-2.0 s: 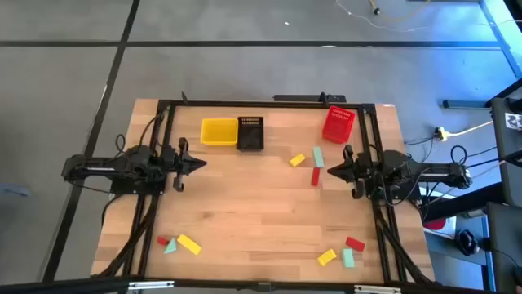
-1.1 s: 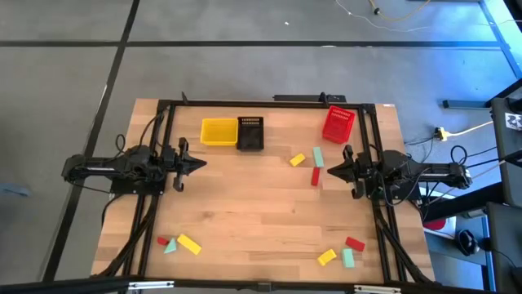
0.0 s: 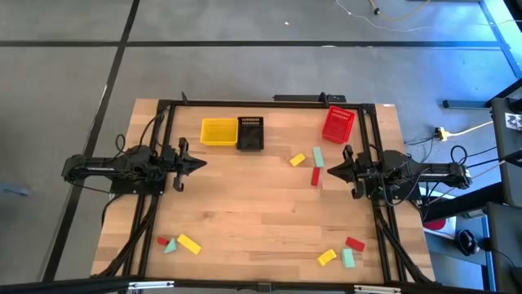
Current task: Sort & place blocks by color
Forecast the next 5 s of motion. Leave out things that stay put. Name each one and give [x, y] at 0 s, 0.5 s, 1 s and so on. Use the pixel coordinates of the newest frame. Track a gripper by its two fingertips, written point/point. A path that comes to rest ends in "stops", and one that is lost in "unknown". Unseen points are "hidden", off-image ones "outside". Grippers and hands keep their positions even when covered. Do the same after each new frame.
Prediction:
robot's left gripper: [207, 164]/[207, 164] [207, 164]/[207, 164] [207, 164]/[207, 164] [207, 164]/[207, 164] [206, 163]/[206, 163] [208, 158]/[208, 158] [212, 169]/[212, 169] [217, 157]/[216, 160] [219, 166]/[214, 178] [209, 194]/[204, 207] [189, 231]/[182, 242]

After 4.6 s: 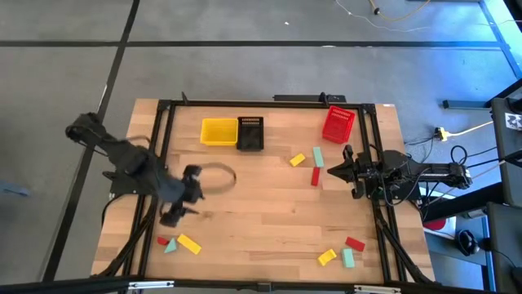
long yellow block: [189, 244] hidden hidden [189, 244] [189, 244] [194, 238] [214, 197] [231, 149] [234, 146] [233, 141] [233, 141]
robot's left gripper: [203, 201]/[197, 214] [189, 234]/[182, 245] [192, 244]/[186, 255] [190, 240]/[184, 250] [188, 232]/[182, 243] [190, 234]/[187, 240] [211, 192]/[210, 199] [233, 152]/[232, 158] [234, 151]/[234, 157] [233, 147]/[234, 151] [234, 147]/[234, 152]
robot's right gripper: [328, 172]/[327, 171] [328, 172]/[327, 171] [328, 172]/[327, 171] [328, 172]/[327, 171] [328, 172]/[327, 171] [328, 172]/[327, 171] [328, 172]/[327, 171] [328, 172]/[327, 171] [328, 172]/[327, 171] [348, 149]/[348, 148] [346, 126]/[346, 125]

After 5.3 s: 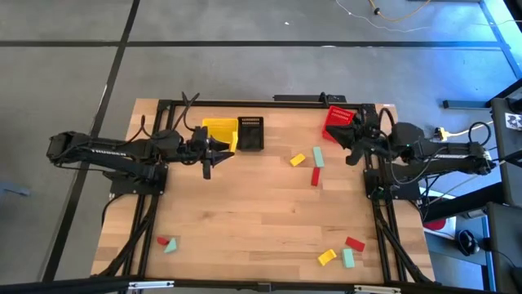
long yellow block: [233, 143] [221, 123] [221, 133] stops
robot's left gripper: [234, 147]/[234, 153] [217, 128]/[221, 132] [213, 134]/[214, 139] [215, 129]/[216, 136] [214, 123]/[215, 133] [231, 113]/[235, 123] [225, 134]/[225, 145] stops
robot's right gripper: [325, 128]/[326, 127] [322, 131]/[322, 129] [315, 135]/[316, 133] [312, 137]/[313, 135] [312, 137]/[313, 135] [312, 137]/[313, 135] [312, 137]/[313, 135] [298, 146]/[301, 141] [308, 152]/[319, 152] [300, 151]/[309, 157] [295, 155]/[305, 161]

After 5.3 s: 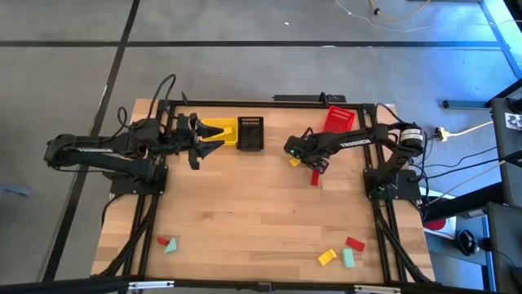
robot's right gripper: [296, 157]/[305, 163] [297, 157]/[305, 163] [302, 155]/[303, 155] [306, 140]/[306, 140] [308, 155]/[308, 154] [296, 163]/[305, 162] [292, 155]/[306, 155] [292, 158]/[305, 158] [293, 166]/[305, 166] [304, 169]/[310, 167] [286, 164]/[290, 162]

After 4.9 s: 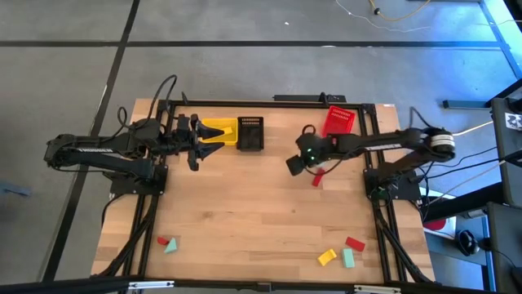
short yellow block: hidden [281, 155] [278, 157] [273, 159] [266, 163] [259, 172] [258, 174] [257, 175] [250, 167] [223, 131] [223, 136]
robot's left gripper: [224, 132]/[225, 143] [224, 129]/[225, 139] [224, 130]/[225, 140] [234, 140]/[235, 148] [251, 162]/[253, 162] [254, 168]/[258, 167] [254, 177]/[259, 176] [255, 177]/[257, 177] [253, 174]/[254, 174] [224, 131]/[225, 132] [226, 138]/[226, 140]
robot's right gripper: [290, 165]/[294, 163] [278, 158]/[281, 154] [276, 158]/[279, 155] [272, 163]/[274, 159] [264, 164]/[267, 158] [258, 181]/[259, 175] [254, 181]/[255, 175] [254, 180]/[255, 174] [259, 186]/[262, 171] [298, 178]/[306, 162] [288, 170]/[287, 159]

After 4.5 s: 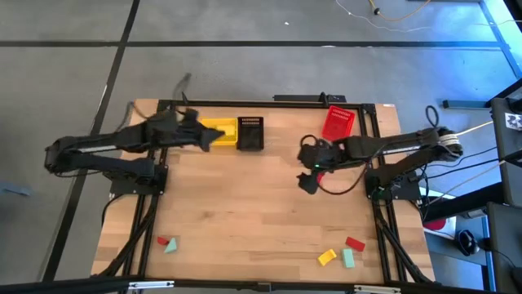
short yellow block: [223, 131] [223, 136] [223, 136] [223, 119] hidden [223, 136] stops
robot's left gripper: [224, 131]/[225, 132] [226, 138]/[226, 140] [226, 142]/[226, 144] [223, 114]/[224, 116] [220, 136]/[222, 136] [217, 133]/[221, 134] [227, 118]/[231, 122] [225, 135]/[223, 144] [222, 135]/[220, 143] [222, 136]/[219, 145] [222, 132]/[220, 141]
robot's right gripper: [298, 178]/[306, 162] [288, 170]/[287, 159] [288, 171]/[287, 156] [288, 170]/[287, 156] [287, 171]/[286, 157] [285, 172]/[284, 158] [285, 169]/[285, 155] [285, 165]/[285, 151] [296, 156]/[309, 150] [313, 164]/[329, 161] [311, 163]/[327, 161]

